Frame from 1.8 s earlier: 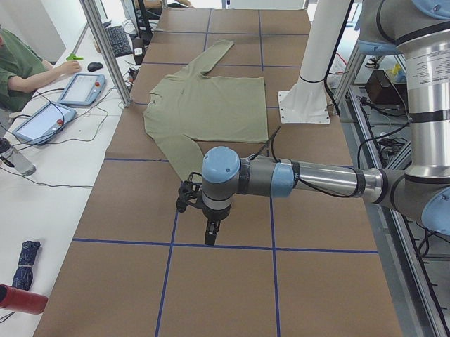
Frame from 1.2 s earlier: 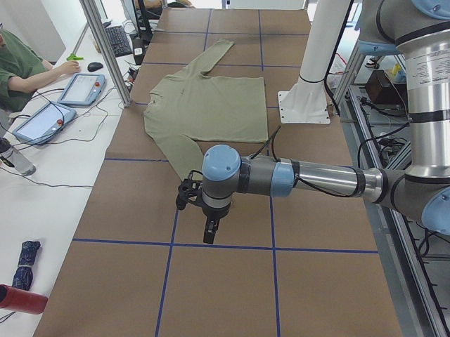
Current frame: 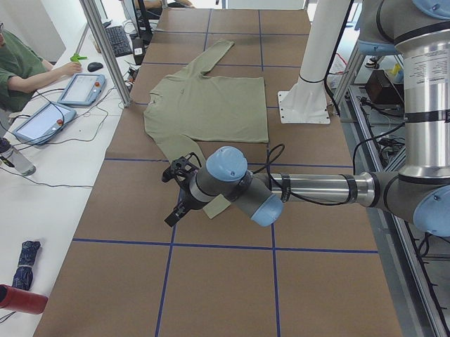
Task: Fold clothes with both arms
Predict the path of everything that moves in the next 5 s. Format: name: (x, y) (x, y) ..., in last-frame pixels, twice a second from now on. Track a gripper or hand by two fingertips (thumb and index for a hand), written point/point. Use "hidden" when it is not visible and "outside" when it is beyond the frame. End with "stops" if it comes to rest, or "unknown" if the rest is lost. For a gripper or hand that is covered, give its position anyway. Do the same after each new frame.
robot's right gripper: (216, 7)/(214, 2) (215, 32)/(215, 28) (217, 40)/(217, 35) (219, 42)/(219, 37) (220, 43)/(220, 39) (220, 44)/(220, 39) (220, 44)/(220, 40) (219, 43)/(219, 42) (217, 41)/(217, 41) (210, 35)/(211, 35) (198, 45)/(198, 45)

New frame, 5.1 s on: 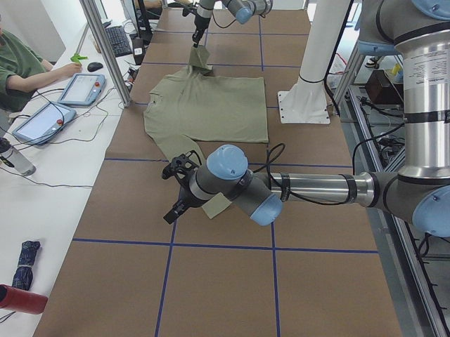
robot's left gripper: (169, 218)/(187, 200) (169, 219)/(187, 201) (169, 219)/(187, 201) (169, 219)/(187, 201) (169, 219)/(187, 200) (167, 217)/(184, 198) (171, 203)/(189, 185) (184, 197)/(200, 180) (200, 198)/(214, 183) (216, 202)/(229, 189) (220, 207)/(233, 195)
robot's right gripper: (194, 48)/(195, 48) (177, 64)/(178, 64) (186, 88)/(186, 88) (186, 96)/(186, 96) (176, 99)/(178, 97) (169, 96)/(178, 89) (168, 74)/(175, 65) (174, 40)/(176, 32) (190, 13)/(189, 7) (204, 8)/(204, 2) (207, 8)/(206, 2)

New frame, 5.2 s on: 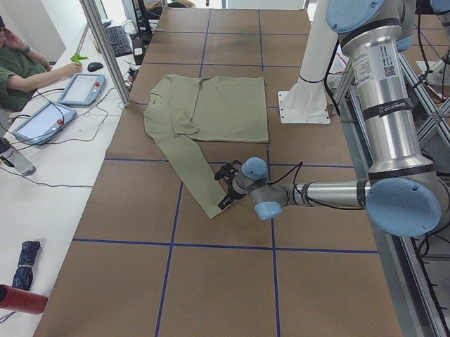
olive green long-sleeved shirt: (201, 121) (201, 121) (201, 120) (201, 119) (200, 117) (201, 114) (202, 111) (204, 109) stops
robot's left gripper: (221, 207)/(233, 196) (223, 207)/(234, 198) (224, 207)/(232, 200) (222, 196)/(222, 196) (199, 163)/(200, 163) (178, 118)/(178, 117) (179, 81)/(179, 81) (198, 71)/(198, 71) (210, 76)/(210, 76) (211, 72)/(214, 69) (206, 81)/(213, 70)

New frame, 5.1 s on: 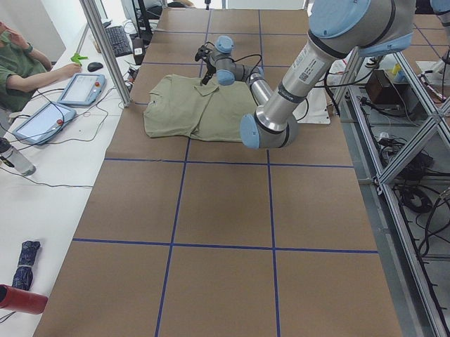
clear plastic drink cup: hidden hidden (98, 43) (84, 41) (68, 42) (47, 46) (26, 50) stops
hand on the right: (76, 64)/(82, 67) (84, 49)/(90, 52) (91, 34)/(96, 37) (80, 29)/(86, 34) (73, 33)/(79, 38) (73, 48)/(78, 52) (72, 63)/(77, 67) stops
hand on the left: (8, 36)/(3, 26) (17, 35)/(14, 27) (25, 34)/(25, 29) (34, 36)/(34, 31) (36, 38)/(36, 36) (29, 41)/(28, 44) (22, 45)/(20, 53) stops
robot's left gripper: (204, 84)/(212, 73) (199, 101)/(208, 90) (194, 116)/(205, 105) (193, 132)/(206, 119) stops
robot's right gripper: (207, 11)/(205, 6) (201, 34)/(200, 28) (204, 62)/(204, 53) (196, 83)/(198, 73) (197, 93)/(198, 85) (200, 96)/(201, 89) (202, 97)/(202, 91) (202, 94)/(202, 93) (200, 85)/(200, 85) (200, 76)/(200, 76) (199, 75)/(199, 75)

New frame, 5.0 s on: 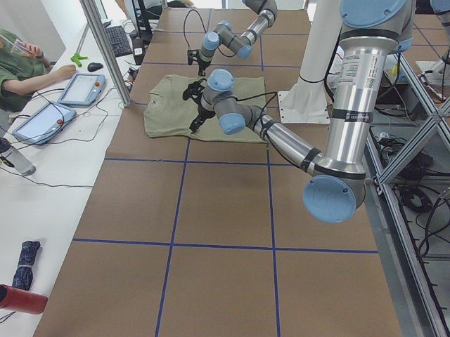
clear plastic drink cup: (25, 49) (25, 49) (25, 49) (25, 49) (24, 49) (24, 49) (23, 48) (39, 45) (51, 41) (53, 39) (54, 39)
hand on the left: (23, 44)/(20, 53) (23, 44)/(20, 53) (23, 44)/(21, 53) (23, 44)/(21, 53) (25, 44)/(21, 53) (26, 44)/(21, 53) (27, 45)/(21, 53) (37, 41)/(38, 48) (44, 37)/(51, 43) (45, 37)/(52, 41) (46, 39)/(54, 41)
robot's left gripper: (194, 130)/(206, 117) (195, 129)/(206, 115) (201, 129)/(209, 113) (224, 135)/(227, 117) (249, 139)/(246, 122) (261, 142)/(257, 127) (263, 141)/(259, 128) (263, 143)/(259, 130) (264, 143)/(261, 130) (266, 142)/(263, 131) (265, 138)/(265, 135)
robot's right gripper: (199, 75)/(199, 75) (198, 80)/(198, 73) (214, 67)/(216, 60) (236, 60)/(240, 58) (245, 63)/(249, 61) (245, 63)/(250, 62) stops

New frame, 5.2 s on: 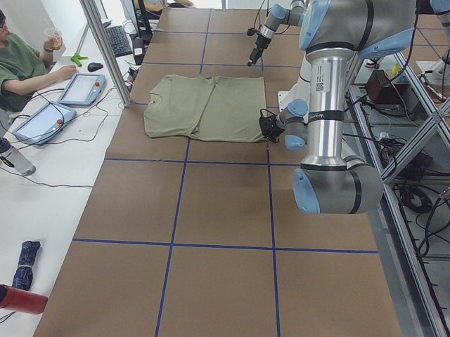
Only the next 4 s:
olive green long-sleeved shirt: (205, 108) (205, 107) (205, 107) (205, 106) (205, 106) (205, 106) (205, 106) (206, 105) (215, 98)
clear plastic drink cup: (54, 39) (54, 38) (54, 38) (53, 40) (52, 46) (52, 50) stops
hand on the right: (71, 65)/(77, 69) (71, 65)/(77, 69) (71, 65)/(77, 69) (71, 65)/(77, 69) (68, 63)/(74, 65) (61, 57)/(67, 59) (52, 49)/(59, 50) (44, 41)/(52, 43) (46, 41)/(53, 42)
hand on the left: (46, 40)/(55, 41) (46, 40)/(55, 40) (46, 41)/(55, 40) (46, 42)/(54, 41) (45, 46)/(54, 43) (47, 48)/(55, 45) (49, 48)/(57, 46) stops
robot's left gripper: (265, 137)/(265, 137) (265, 131)/(264, 131) (265, 122)/(265, 122) (265, 121)/(265, 121) (265, 122)/(265, 121) (265, 122)/(265, 121) (265, 122)/(264, 121) (265, 118)/(265, 118) (279, 94)/(279, 93)
robot's right gripper: (248, 67)/(252, 65) (252, 70)/(257, 68) (258, 74)/(262, 72) (259, 78)/(263, 75) (259, 80)/(263, 77) (259, 80)/(262, 78) (260, 79)/(260, 79) (258, 73)/(258, 73) (269, 48)/(270, 48)

